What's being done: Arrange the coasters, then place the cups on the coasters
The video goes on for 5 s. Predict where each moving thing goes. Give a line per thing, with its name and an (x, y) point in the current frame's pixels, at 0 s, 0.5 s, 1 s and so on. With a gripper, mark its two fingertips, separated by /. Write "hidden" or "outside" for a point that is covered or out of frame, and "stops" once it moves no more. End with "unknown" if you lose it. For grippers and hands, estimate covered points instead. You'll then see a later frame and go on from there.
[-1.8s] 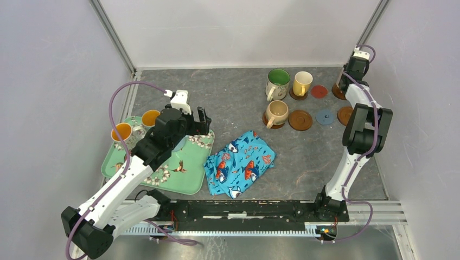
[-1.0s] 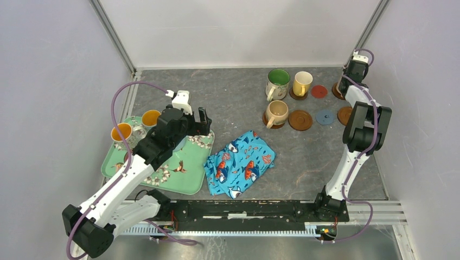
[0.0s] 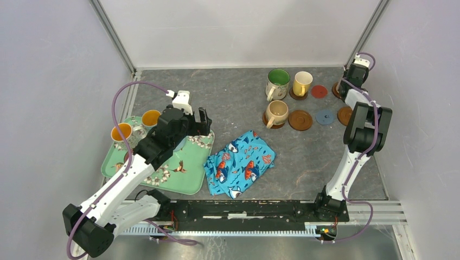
robot's left gripper: (190, 118)/(210, 120) (190, 118)/(210, 120) (186, 122)/(207, 122) (174, 136)/(193, 128) (157, 155)/(171, 138) (146, 163)/(156, 145) (154, 155)/(154, 155) (165, 156)/(165, 156) (187, 159)/(187, 159) (187, 155)/(187, 155) (174, 156)/(180, 146)
robot's right gripper: (346, 87)/(352, 89) (343, 85)/(360, 91) (344, 84)/(365, 93) (320, 90)/(341, 95) (285, 93)/(306, 92) (272, 102)/(293, 98) (272, 103)/(292, 99) (269, 105)/(290, 100) (259, 112)/(278, 105) (225, 141)/(235, 124) (214, 155)/(220, 135)

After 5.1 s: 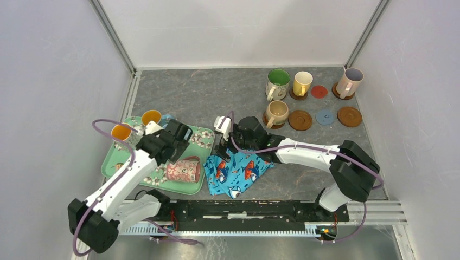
robot's left gripper: (176, 155)/(184, 145) (185, 155)/(194, 146) (193, 159)/(199, 153) (198, 154)/(198, 154) (191, 152)/(194, 150) (165, 158)/(179, 147) (158, 151)/(173, 138) (157, 162)/(170, 151) (160, 159)/(171, 148) (162, 157)/(171, 146) (163, 157)/(172, 147)
robot's right gripper: (214, 153)/(221, 134) (219, 151)/(228, 132) (221, 151)/(230, 132) (221, 151)/(230, 132) (215, 159)/(221, 138) (204, 173)/(205, 151) (196, 171)/(194, 152) (194, 173)/(191, 155) (193, 172)/(189, 154) (199, 172)/(194, 155) (198, 157)/(195, 140)

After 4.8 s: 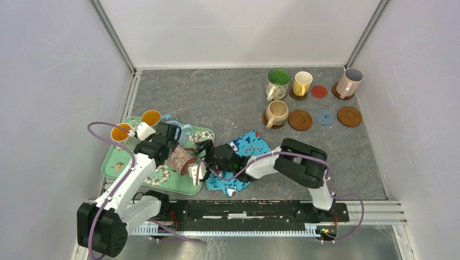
pink patterned mug: (182, 161) (183, 162) (182, 162) (183, 162) (184, 162) (184, 162) (185, 161) (187, 157) (189, 156) (190, 160) (193, 157)
robot's left gripper: (162, 156)/(171, 145) (164, 160)/(172, 149) (168, 156)/(178, 143) (171, 168)/(178, 155) (172, 164)/(174, 160) (164, 176)/(171, 162) (160, 168)/(169, 152) (157, 168)/(168, 152) (161, 160)/(173, 144) (171, 157)/(182, 140) (179, 156)/(189, 140)
robot's right gripper: (198, 162)/(194, 144) (201, 157)/(197, 140) (201, 154)/(197, 134) (186, 139)/(190, 118) (188, 145)/(195, 130) (191, 152)/(199, 138) (194, 153)/(201, 140) (202, 143)/(203, 143) (203, 139)/(203, 139) (201, 143)/(201, 143) (199, 145)/(199, 145)

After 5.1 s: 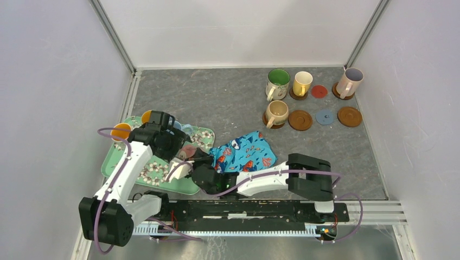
pink patterned mug: (194, 156) (200, 159) (202, 160) (203, 160) (203, 164) (201, 162) (203, 158) (206, 153) (216, 147) (239, 147) (250, 153)
robot's left gripper: (181, 159)/(191, 143) (186, 161)/(192, 149) (188, 159)/(193, 151) (189, 159)/(192, 152) (190, 157)/(192, 152) (191, 156)/(192, 153) (190, 157)/(192, 154) (180, 147)/(192, 133) (174, 112)/(189, 102) (213, 102)/(225, 111) (238, 127)/(239, 145)
robot's right gripper: (196, 148)/(196, 148) (191, 152)/(191, 152) (185, 156)/(186, 154) (184, 166)/(189, 153) (194, 157)/(203, 140) (191, 166)/(198, 148) (191, 160)/(193, 155) (193, 157)/(194, 153) (205, 144)/(206, 140) (236, 139)/(237, 135) (243, 147)/(245, 143)

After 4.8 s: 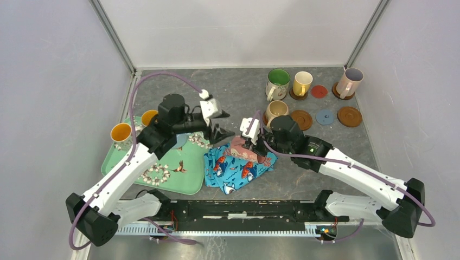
pink patterned mug: (248, 152) (253, 155) (254, 157) (254, 159) (254, 159) (257, 162) (251, 148) (241, 130) (234, 120) stops
robot's left gripper: (230, 116)/(235, 133) (243, 137)/(242, 154) (245, 142)/(244, 157) (246, 146)/(246, 159) (249, 147)/(249, 157) (252, 153)/(252, 155) (243, 146)/(244, 147) (232, 127)/(233, 128) (232, 123)/(234, 124) (233, 124)/(234, 125) (236, 126)/(237, 127)
robot's right gripper: (242, 145)/(243, 141) (245, 150)/(246, 145) (246, 152)/(247, 147) (246, 152)/(247, 148) (246, 153)/(247, 149) (249, 154)/(250, 147) (240, 137)/(255, 118) (237, 112)/(256, 107) (228, 114)/(244, 115) (232, 121)/(244, 125) (232, 121)/(242, 127)

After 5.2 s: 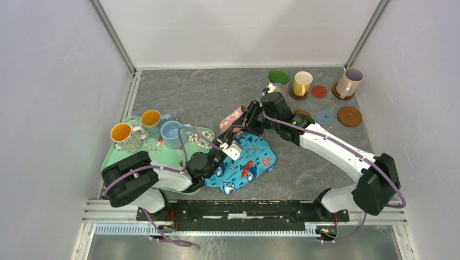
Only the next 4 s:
pink patterned mug: (234, 120) (236, 118) (238, 113) (240, 105) (250, 95) (286, 80) (323, 78) (332, 78) (326, 80)
robot's left gripper: (236, 126)/(237, 127) (232, 123)/(242, 130) (204, 111)/(226, 116) (186, 119)/(210, 120) (186, 116)/(209, 118) (193, 104)/(215, 107) stops
robot's right gripper: (234, 124)/(240, 128) (235, 123)/(238, 124) (239, 123)/(242, 123) (240, 116)/(243, 115) (249, 105)/(253, 103) (287, 87)/(291, 87) (322, 86)/(326, 86) (329, 83)/(333, 84) (324, 85)/(327, 85)

